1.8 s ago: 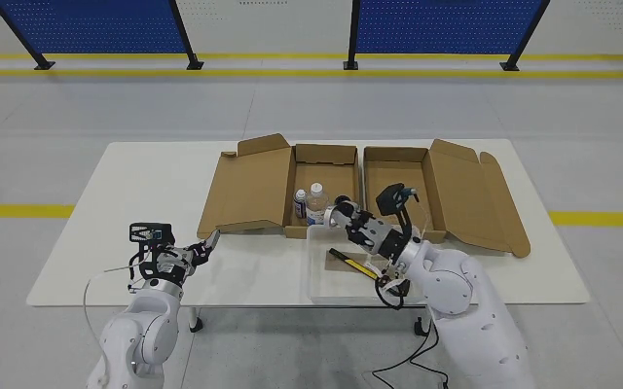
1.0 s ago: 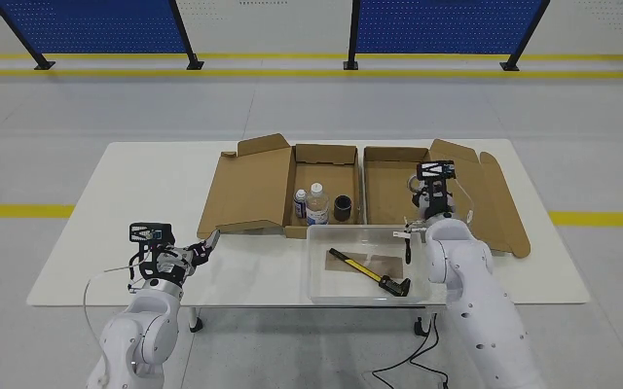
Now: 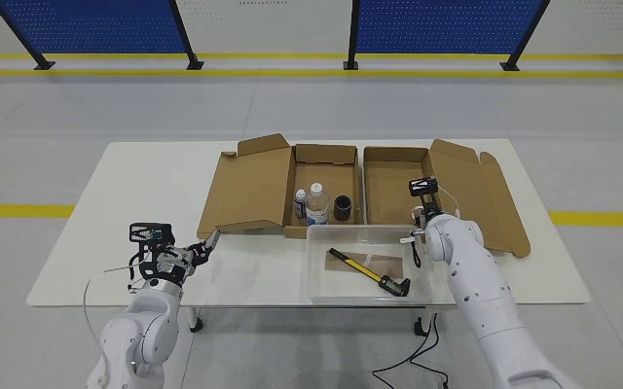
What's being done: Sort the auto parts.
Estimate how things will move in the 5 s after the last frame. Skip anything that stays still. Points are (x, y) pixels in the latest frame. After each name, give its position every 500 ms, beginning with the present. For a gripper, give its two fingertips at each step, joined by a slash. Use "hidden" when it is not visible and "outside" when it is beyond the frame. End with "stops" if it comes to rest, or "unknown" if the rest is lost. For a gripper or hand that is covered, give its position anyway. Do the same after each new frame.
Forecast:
robot's right gripper: (421, 195)/(422, 195) (409, 196)/(427, 192) (394, 174)/(424, 161) (362, 240)/(400, 204) (368, 271)/(398, 236) (375, 275)/(402, 245) (377, 276)/(397, 253) (376, 280)/(392, 260) (374, 282)/(389, 264) (378, 277)/(385, 268) (375, 267)/(383, 257)

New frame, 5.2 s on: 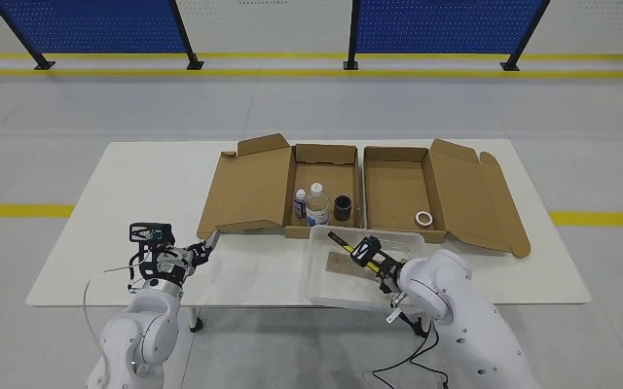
black and yellow caliper: (371, 264) (369, 249) (374, 230) (379, 211) (384, 193) (411, 180) (421, 179) (413, 178) (407, 183) (401, 188) (398, 193)
robot's right gripper: (375, 262)/(383, 253) (375, 248)/(384, 239) (376, 226)/(386, 216) (378, 212)/(389, 203) (388, 196)/(400, 188) (409, 184)/(423, 180) (417, 184)/(431, 181) (406, 182)/(418, 182) (398, 186)/(409, 187) (390, 191)/(401, 192) (387, 194)/(405, 195)

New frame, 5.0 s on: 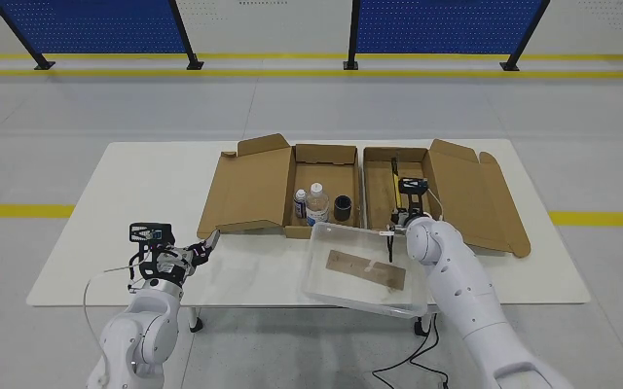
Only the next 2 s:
robot's right gripper: (387, 194)/(405, 195) (389, 183)/(410, 185) (399, 148)/(453, 154) (418, 178)/(477, 187) (424, 184)/(484, 195)

